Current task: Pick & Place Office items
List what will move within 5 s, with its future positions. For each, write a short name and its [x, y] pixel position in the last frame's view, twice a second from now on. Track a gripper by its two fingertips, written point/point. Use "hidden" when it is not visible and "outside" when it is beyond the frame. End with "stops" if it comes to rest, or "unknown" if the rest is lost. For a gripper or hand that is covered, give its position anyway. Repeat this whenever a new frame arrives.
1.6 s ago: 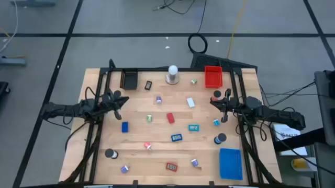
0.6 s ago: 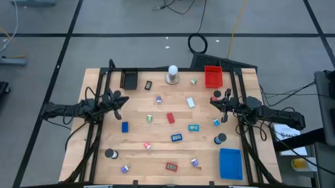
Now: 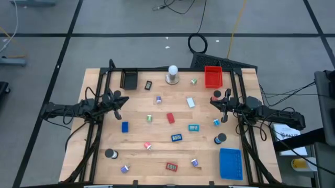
robot's right gripper: [209, 104]/[209, 104] [209, 104]/[209, 104] [209, 104]/[209, 104] [209, 104]/[209, 104] [209, 104]/[209, 104] [218, 95]/[218, 95] [202, 89]/[202, 89] [190, 91]/[190, 91] [190, 92]/[190, 92] [189, 101]/[189, 101] [188, 109]/[188, 109]

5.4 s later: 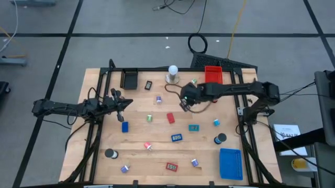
white rectangular block: hidden [191, 102] [191, 102] [191, 102] [193, 103] hidden hidden hidden hidden [211, 77] [211, 77]
robot's right gripper: [188, 100]/[190, 98] [188, 99]/[196, 94] [189, 103]/[196, 98] [187, 102]/[193, 98] [189, 104]/[194, 101] [190, 98]/[194, 96] [205, 74]/[210, 74] [209, 74]/[214, 74] [207, 74]/[212, 75] [208, 74]/[213, 74] [210, 69]/[213, 68]

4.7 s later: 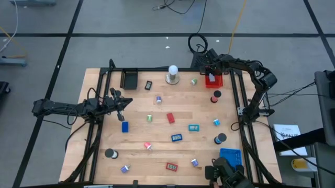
robot's left gripper: [133, 99]/[133, 100] [133, 99]/[133, 100] [132, 98]/[132, 98] [135, 97]/[135, 97] [147, 98]/[147, 98] [141, 93]/[142, 95] [121, 90]/[127, 95] [115, 89]/[123, 94] [116, 90]/[123, 95] [115, 91]/[123, 96] [113, 93]/[121, 98]
robot's right gripper: [208, 74]/[214, 74] [209, 67]/[210, 67] [196, 78]/[196, 78] [194, 81]/[194, 81] [193, 86]/[193, 86] [193, 86]/[193, 86] [189, 92]/[189, 92] stops

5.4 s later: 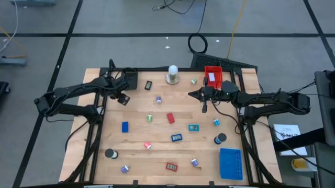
robot's left gripper: [115, 95]/[121, 99] [117, 89]/[123, 93] [122, 70]/[128, 73] [124, 69]/[130, 72] [124, 70]/[129, 73] [124, 70]/[130, 72] [124, 72]/[129, 74] [124, 71]/[130, 74] [122, 70]/[129, 74] [120, 65]/[127, 69] [147, 85]/[147, 85]

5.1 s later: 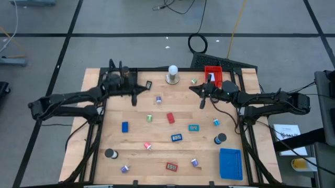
robot's left gripper: [148, 89]/[148, 89] [149, 93]/[150, 94] [150, 94]/[150, 96] [150, 95]/[150, 96] stops
robot's right gripper: [189, 87]/[189, 87] [193, 84]/[193, 84] [211, 104]/[212, 104] [217, 115]/[222, 112] [215, 120]/[223, 115] [214, 122]/[220, 119] [215, 122]/[219, 120] [212, 124]/[215, 121] [223, 152]/[228, 150] [224, 154]/[229, 154] [224, 155]/[229, 154]

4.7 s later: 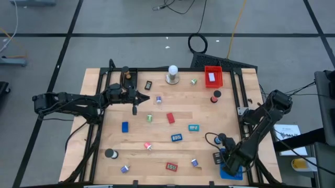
robot's right gripper: [224, 156]/[229, 155] [223, 155]/[229, 154] [229, 162]/[235, 160] [232, 153]/[233, 153] [223, 150]/[223, 150] [224, 154]/[224, 154] [208, 142]/[208, 142] [190, 126]/[190, 126] [184, 124]/[184, 123] [178, 124]/[179, 118] [169, 122]/[173, 115]

